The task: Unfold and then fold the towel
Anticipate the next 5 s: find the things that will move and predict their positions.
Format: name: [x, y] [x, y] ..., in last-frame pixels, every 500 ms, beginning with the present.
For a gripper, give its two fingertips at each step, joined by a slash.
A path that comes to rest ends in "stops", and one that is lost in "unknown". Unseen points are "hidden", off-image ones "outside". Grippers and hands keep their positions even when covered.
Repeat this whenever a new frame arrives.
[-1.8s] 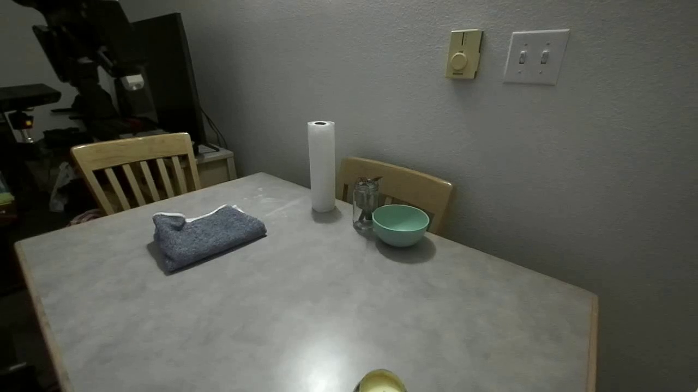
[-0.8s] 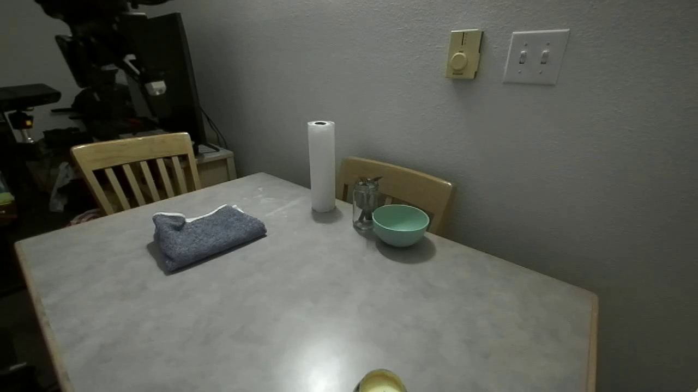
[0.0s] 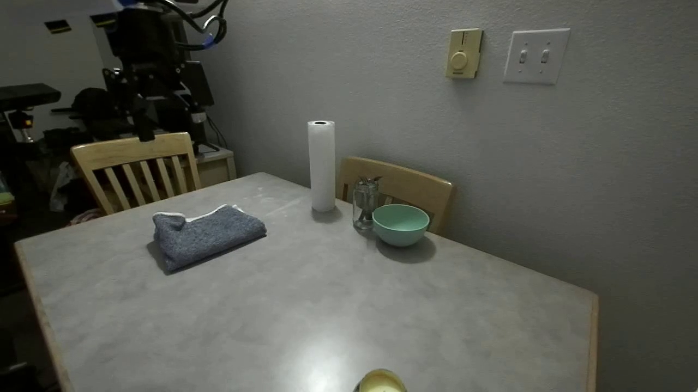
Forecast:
gripper: [200, 137]/[152, 139] [227, 145]/[181, 147] [257, 164]/[213, 165] [254, 159]/[211, 159] [252, 161]/[213, 159] [253, 163]/[214, 161] [249, 167]/[213, 165] [250, 167]/[215, 165] [235, 180]/[201, 176] [198, 191]/[173, 185] [194, 195]/[169, 189]

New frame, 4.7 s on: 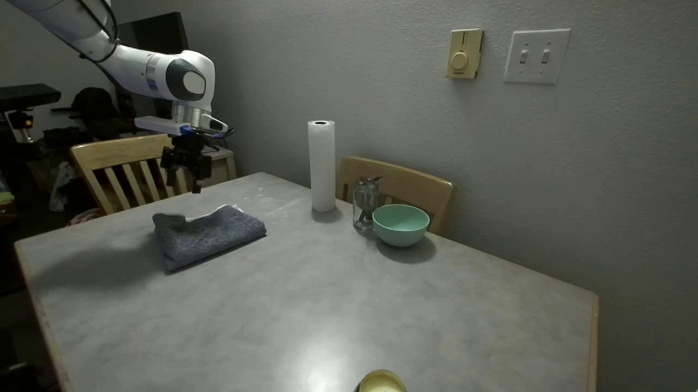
gripper: [197, 192]/[173, 185] [190, 198]/[166, 192] [177, 207]/[156, 199] [163, 224]/[145, 214] [159, 229]/[142, 220] [172, 224]/[156, 217] [177, 221]/[160, 214] [176, 222]/[157, 215] [186, 231]/[165, 225] [188, 233]/[169, 228] [183, 233]/[175, 231]

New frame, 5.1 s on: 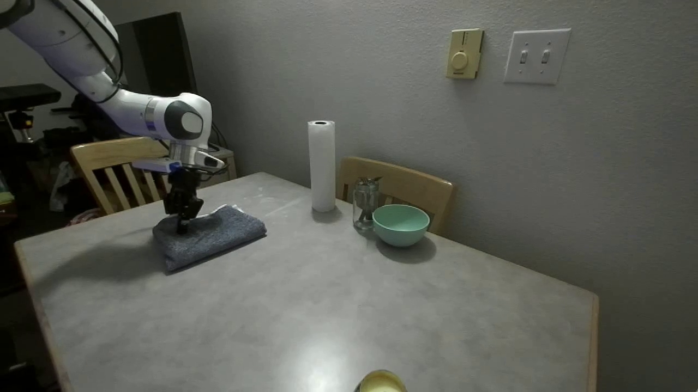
blue-gray striped towel: [205, 236] [200, 229] [194, 241] [190, 252] [190, 254] [189, 260] [190, 264] [191, 267] [198, 280] [206, 293] [216, 299]
gripper: [182, 232]/[176, 230] [181, 213]/[180, 212] [178, 222]/[176, 222] [181, 245]/[180, 244] [193, 242]/[193, 241] [193, 247]/[193, 246] [191, 247]/[191, 246] [196, 252]/[196, 251] [213, 289]/[214, 288] [216, 297]/[219, 295] [235, 296]/[238, 294]

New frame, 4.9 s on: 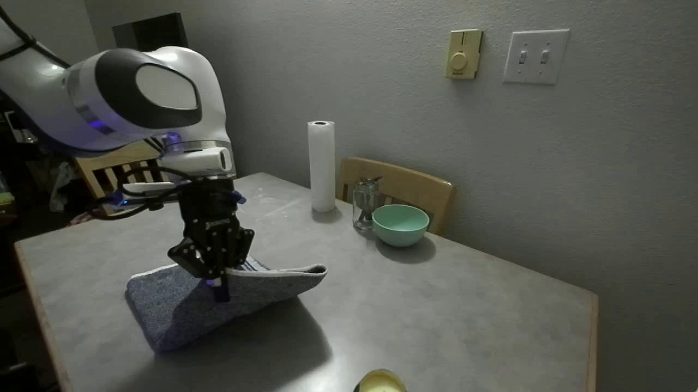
blue-gray striped towel: [212, 298] [228, 303] [249, 325] stops
gripper: [227, 297]/[230, 295] [255, 286]/[259, 283] [253, 285]/[267, 276] [253, 285]/[267, 276] [249, 285]/[269, 273] [244, 263]/[272, 246] [244, 258]/[266, 243] [241, 251]/[261, 238] [227, 248]/[244, 236] [227, 244]/[241, 233] [239, 238]/[240, 231]

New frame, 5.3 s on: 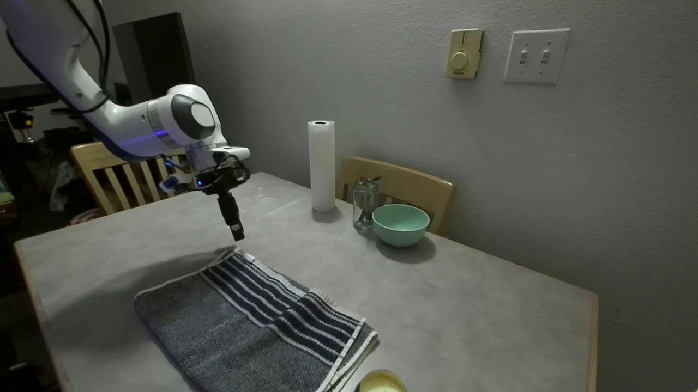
blue-gray striped towel: [252, 327] [252, 327] [252, 327] [252, 327] [252, 327] [253, 323] [255, 317] [258, 310] [259, 290] [259, 271] [261, 272]
gripper: [241, 237]/[239, 231] [230, 247]/[227, 239] [229, 266]/[218, 257] [235, 268]/[220, 261] [228, 265]/[221, 259] [224, 265]/[223, 263] [227, 264]/[226, 263] [241, 248]/[241, 248] [244, 227]/[243, 227] [237, 217]/[236, 217] [246, 214]/[244, 214]

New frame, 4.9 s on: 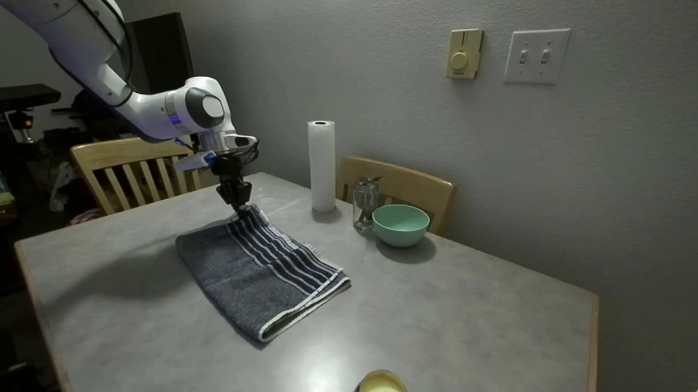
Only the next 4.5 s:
blue-gray striped towel: [260, 271] [264, 275] [269, 280] [268, 287] stops
gripper: [243, 216]/[242, 216] [255, 211]/[253, 212] [276, 234]/[275, 235] [286, 265]/[286, 266] [296, 274]/[296, 275] [314, 283]/[314, 282] [313, 287]/[315, 285] [304, 287]/[308, 283] [275, 257]/[282, 260] [264, 240]/[270, 243]

